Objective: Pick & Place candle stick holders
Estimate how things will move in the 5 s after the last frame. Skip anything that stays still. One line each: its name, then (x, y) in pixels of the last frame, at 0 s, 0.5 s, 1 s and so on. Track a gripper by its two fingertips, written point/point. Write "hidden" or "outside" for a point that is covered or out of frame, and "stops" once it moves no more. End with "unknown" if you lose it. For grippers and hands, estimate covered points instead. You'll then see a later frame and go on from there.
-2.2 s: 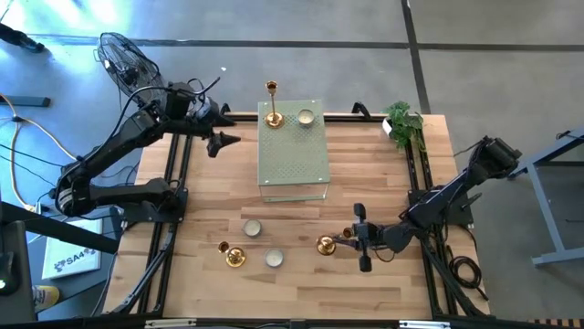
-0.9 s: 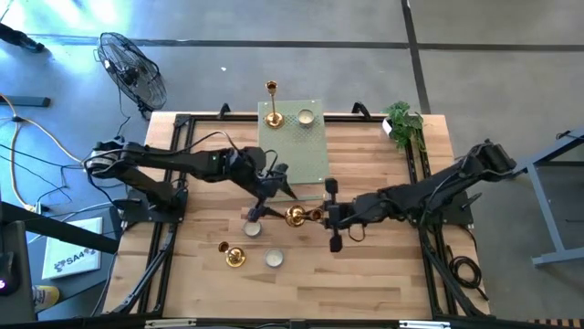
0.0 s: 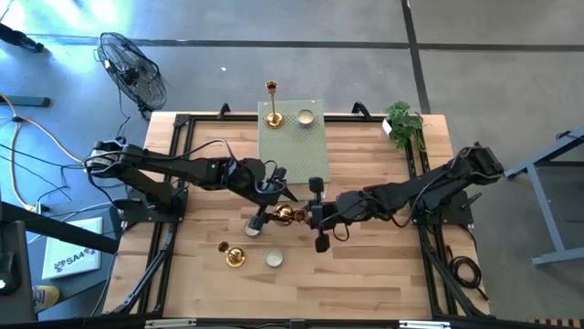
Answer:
gold candlestick holder: (290, 215) (290, 214) (290, 214) (290, 216) (291, 215) (289, 208) (277, 175) (254, 115) (271, 114) (274, 118) (274, 124)
robot's left gripper: (297, 202)/(289, 221) (296, 207)/(288, 223) (294, 214)/(291, 218) (293, 217)/(293, 217) (293, 216)/(293, 217) (293, 215)/(293, 215) (279, 179)/(279, 179) (262, 119)/(262, 120) (279, 116)/(279, 117) (278, 130)/(278, 130) (277, 130)/(277, 130)
robot's right gripper: (288, 217)/(288, 216) (288, 216)/(288, 215) (288, 216)/(287, 215) (287, 218)/(287, 216) (289, 218)/(290, 204) (301, 235)/(302, 216) (307, 243)/(307, 224) (306, 239)/(307, 220) stops

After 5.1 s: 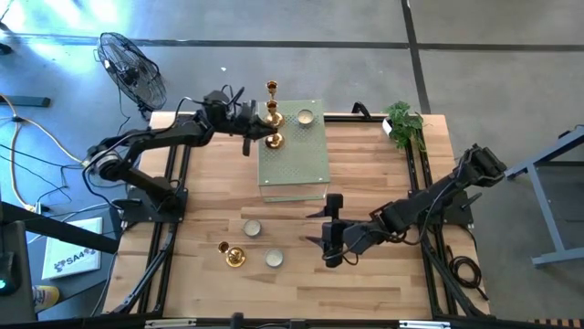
robot's left gripper: (278, 131)/(278, 131) (279, 129)/(279, 129) (279, 128)/(279, 132) (279, 130)/(278, 134) (279, 128)/(279, 132) (277, 128)/(277, 132) (271, 128)/(271, 134) (257, 139)/(256, 145) (248, 142)/(246, 149) (247, 142)/(246, 149) (247, 149)/(245, 158)
robot's right gripper: (306, 237)/(306, 218) (305, 237)/(306, 218) (306, 238)/(306, 219) (306, 238)/(306, 219) (306, 240)/(306, 221) (306, 240)/(306, 221) (306, 240)/(306, 221) (306, 240)/(306, 221) (300, 237)/(302, 218) (297, 236)/(298, 218) (290, 234)/(291, 216)

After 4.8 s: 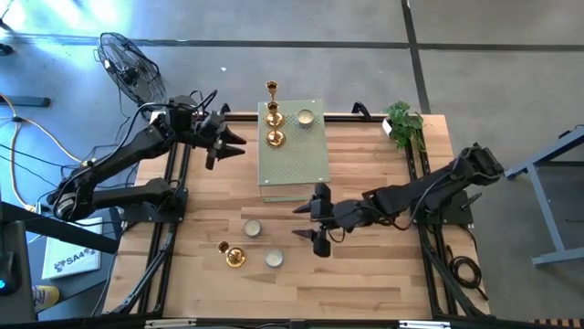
robot's left gripper: (246, 144)/(245, 152) (252, 149)/(251, 162) (254, 150)/(252, 171) (252, 173)/(242, 189) (245, 180)/(239, 203) (245, 200)/(232, 221) (255, 217)/(238, 233) (255, 218)/(238, 232) (259, 221)/(242, 235) stops

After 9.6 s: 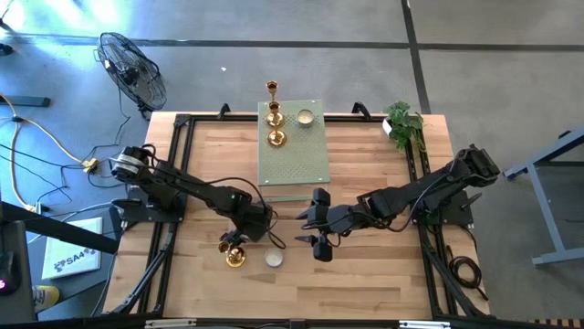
robot's left gripper: (259, 229)/(246, 242) (257, 230)/(247, 240) (252, 230)/(245, 238) (253, 228)/(245, 237) (253, 229)/(242, 241) (250, 226)/(239, 238) (247, 225)/(237, 238) (241, 222)/(232, 235) stops

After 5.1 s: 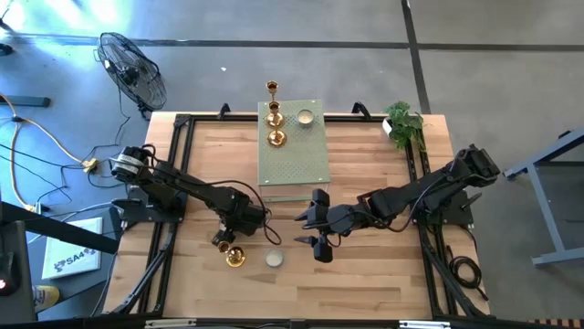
robot's left gripper: (239, 223)/(231, 237) (235, 226)/(227, 243) (236, 226)/(227, 243) (238, 226)/(228, 242) (238, 226)/(228, 242) (240, 226)/(229, 243) (241, 223)/(230, 241) (238, 221)/(228, 241) (237, 222)/(226, 240) (236, 217)/(224, 236) (230, 217)/(218, 237)

